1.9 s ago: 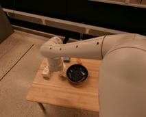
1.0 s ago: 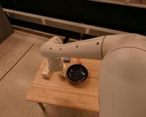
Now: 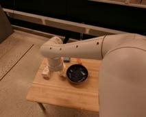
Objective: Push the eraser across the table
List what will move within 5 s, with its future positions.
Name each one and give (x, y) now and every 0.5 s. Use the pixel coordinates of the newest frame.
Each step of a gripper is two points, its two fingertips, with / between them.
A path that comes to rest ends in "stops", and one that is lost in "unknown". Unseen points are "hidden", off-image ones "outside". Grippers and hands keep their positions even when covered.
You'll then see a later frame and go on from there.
robot's right gripper: (50, 77)/(65, 75) (50, 73)/(64, 72) (56, 62)/(70, 65) (58, 62)/(71, 65) (66, 54)/(78, 57) (64, 50)/(76, 53) (64, 49)/(75, 52) (64, 49)/(74, 52) (53, 49)/(64, 51) (50, 50)/(60, 50) (51, 55)/(61, 54)

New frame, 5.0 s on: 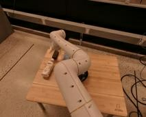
black eraser: (55, 55) (55, 55) (55, 55) (55, 55) (55, 55) (53, 54) (53, 54) (53, 54) (53, 54) (52, 55) (47, 56)
robot's right gripper: (51, 55)/(61, 54) (51, 56)/(61, 56) (53, 52)/(62, 52) (60, 54)/(62, 54) (59, 58)/(60, 58) (55, 55)/(56, 55) (52, 53)/(53, 53) (56, 50)/(57, 50) (53, 52)/(54, 52) (52, 53)/(53, 53) (47, 53)/(48, 53)

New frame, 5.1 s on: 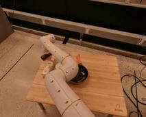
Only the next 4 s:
black eraser: (46, 56) (46, 56) (46, 56) (45, 56) (42, 58) (39, 60) hidden hidden hidden
robot's right gripper: (45, 53)/(45, 53) (37, 54)/(38, 54) (45, 50)/(46, 50) (50, 52)/(50, 52) (46, 54)/(47, 54) (38, 54)/(39, 54) (35, 55)/(40, 53) (32, 56)/(44, 52) (32, 56)/(44, 52)

